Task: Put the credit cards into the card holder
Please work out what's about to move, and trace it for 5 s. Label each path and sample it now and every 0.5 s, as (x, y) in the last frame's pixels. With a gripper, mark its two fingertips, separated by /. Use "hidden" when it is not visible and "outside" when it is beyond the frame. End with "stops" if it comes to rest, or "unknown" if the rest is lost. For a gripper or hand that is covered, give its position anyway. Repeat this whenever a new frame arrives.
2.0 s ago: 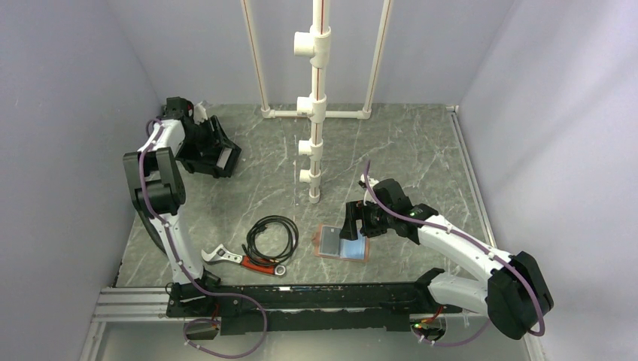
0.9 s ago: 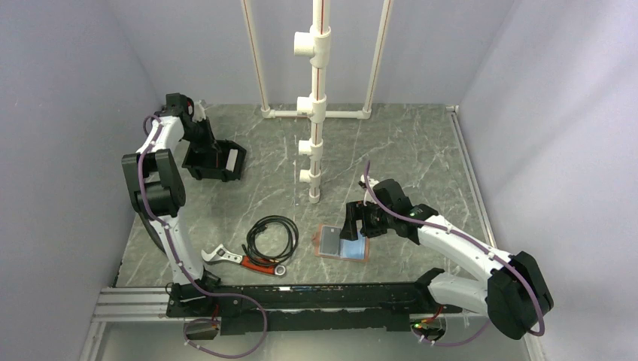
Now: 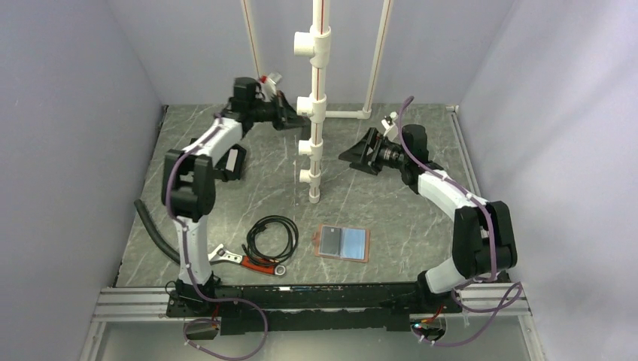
black credit card: (306, 128) (329, 142) (334, 147) (345, 159) (354, 225) (350, 254) (349, 250) (350, 251) (350, 251) (349, 250) (347, 245)
robot's left gripper: (308, 123)/(308, 123) (328, 133)/(328, 133) (333, 137)/(333, 137) (314, 154)/(319, 145) (310, 217)/(317, 214) (335, 246)/(335, 246) (328, 246)/(328, 246) stops
robot's right gripper: (340, 156)/(350, 165) (338, 146)/(342, 154) (338, 147)/(340, 151) (351, 156)/(351, 157) (356, 234)/(356, 234) (354, 249)/(354, 249) (353, 245)/(353, 245) (353, 247)/(353, 247) (353, 246)/(353, 246) (352, 247)/(352, 247) (349, 242)/(349, 242)

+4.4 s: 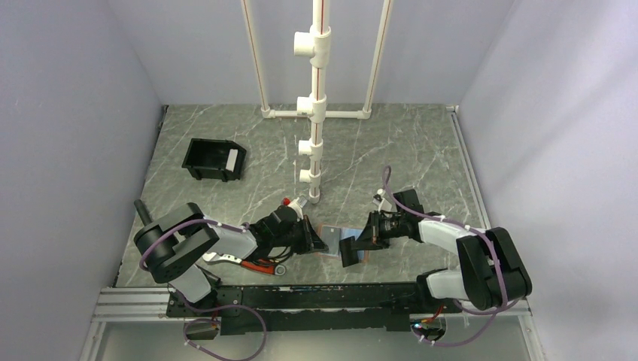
black credit card: (349, 251) (347, 246) (346, 242) (345, 240) (345, 238) (344, 238) (342, 237) (341, 236) (340, 235) (334, 234) (334, 234)
robot's left gripper: (327, 247)/(327, 247) (327, 247)/(327, 247) (326, 247)/(326, 247) (326, 247)/(326, 247) (322, 244)/(330, 240) (316, 241)/(316, 241) (320, 240)/(320, 240) (321, 241)/(321, 241) (322, 241)/(322, 241) (321, 241)/(321, 241) (301, 232)/(316, 229)
robot's right gripper: (352, 247)/(353, 247) (350, 243)/(350, 244) (348, 238)/(348, 238) (347, 235)/(347, 235) (349, 235)/(349, 235) (347, 236)/(347, 236) (339, 235)/(340, 235) (335, 228)/(342, 232) (340, 236)/(350, 237) (330, 237)/(339, 236) (335, 230)/(351, 229)

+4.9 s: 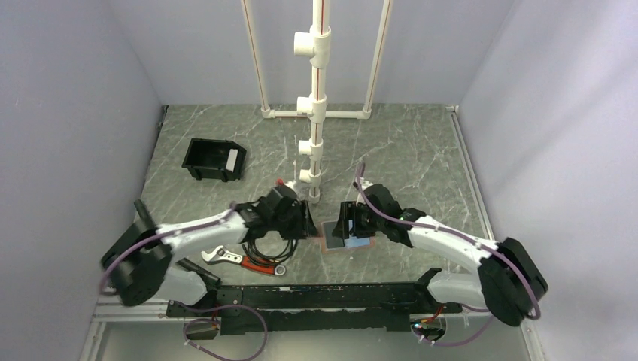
silver credit card: hidden hidden hidden hidden hidden hidden hidden (223, 146) (242, 153) (286, 207) (323, 247)
robot's left gripper: (306, 236)/(318, 233) (219, 168)/(242, 154) (216, 153)/(240, 145) (228, 160)/(248, 152) (232, 162)/(245, 156) (235, 159)/(242, 155) (236, 158)/(238, 157) (225, 149)/(225, 149) (234, 117)/(234, 117) (290, 214)/(290, 214) (325, 247)/(325, 247)
robot's right gripper: (334, 233)/(350, 232) (343, 223)/(359, 224) (350, 210)/(364, 211) (349, 206)/(364, 207) (349, 207)/(364, 209) (349, 209)/(364, 211) (349, 210)/(362, 212) (348, 211)/(362, 213) (346, 204)/(360, 207) (357, 221)/(367, 223) (353, 232)/(360, 235)

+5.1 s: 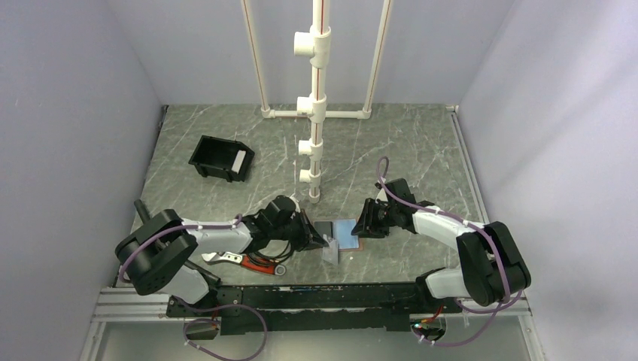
silver credit card: (330, 250) (329, 243) (327, 241) (328, 239) (330, 236) (331, 234) (332, 233) (337, 234) (337, 234) (341, 234) (344, 234)
robot's left gripper: (327, 244)/(327, 244) (327, 235)/(327, 235) (324, 234)/(324, 234) (327, 234)/(327, 234) (328, 231)/(328, 231) (327, 229)/(327, 229) (330, 228)/(330, 228) (330, 232)/(336, 229) (323, 239)/(334, 236) (338, 235)/(349, 233) (337, 238)/(346, 236)

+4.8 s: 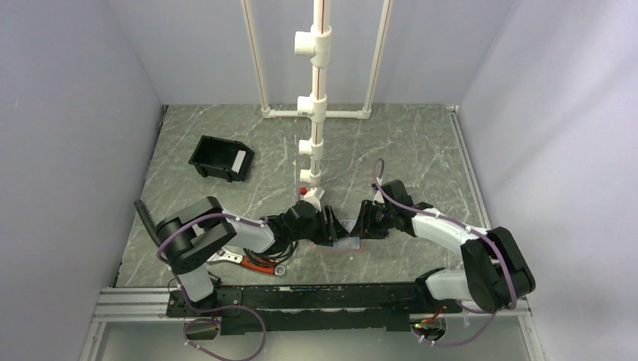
silver credit card: (344, 233) (345, 234) (345, 234) (345, 234) (345, 234) (345, 234) (343, 234) (338, 234) (328, 234) (322, 233) (322, 233)
robot's left gripper: (338, 235)/(349, 234) (337, 240)/(338, 240) (337, 240)/(337, 240) (337, 240)/(337, 240) (337, 240)/(337, 240) (337, 240)/(337, 240) (337, 240)/(337, 240) (330, 243)/(332, 242) (315, 238)/(321, 236) (294, 234)/(302, 229) (290, 230)/(302, 224)
robot's right gripper: (352, 234)/(361, 236) (353, 234)/(361, 236) (351, 237)/(357, 239) (349, 237)/(355, 239) (347, 236)/(353, 238) (350, 239)/(357, 241) (347, 235)/(353, 237) (341, 234)/(346, 237) (332, 232)/(339, 234) (317, 230)/(328, 233) (323, 233)/(338, 235)

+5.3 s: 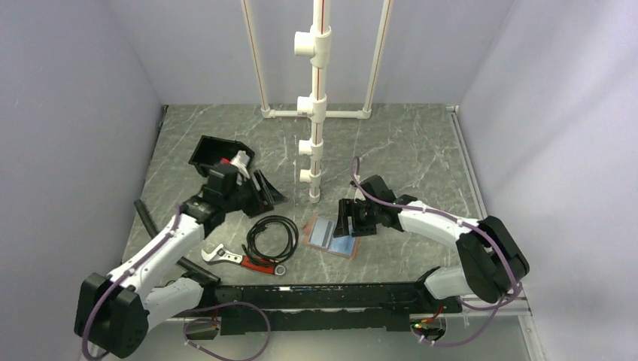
black plastic bin: (221, 159) (221, 159) (221, 159) (223, 159) (235, 159) (240, 157) (242, 157) (242, 157) (242, 157) (235, 158) (227, 160)
robot's left gripper: (273, 206)/(285, 198) (221, 162)/(243, 147) (228, 154)/(250, 145) (238, 162)/(256, 153) (244, 162)/(254, 156) (247, 162)/(253, 158) (245, 164)/(257, 157) (240, 144)/(241, 143) (236, 148)/(236, 148) (216, 158)/(216, 158) (210, 160)/(214, 156)
robot's right gripper: (335, 234)/(352, 234) (344, 223)/(365, 221) stops

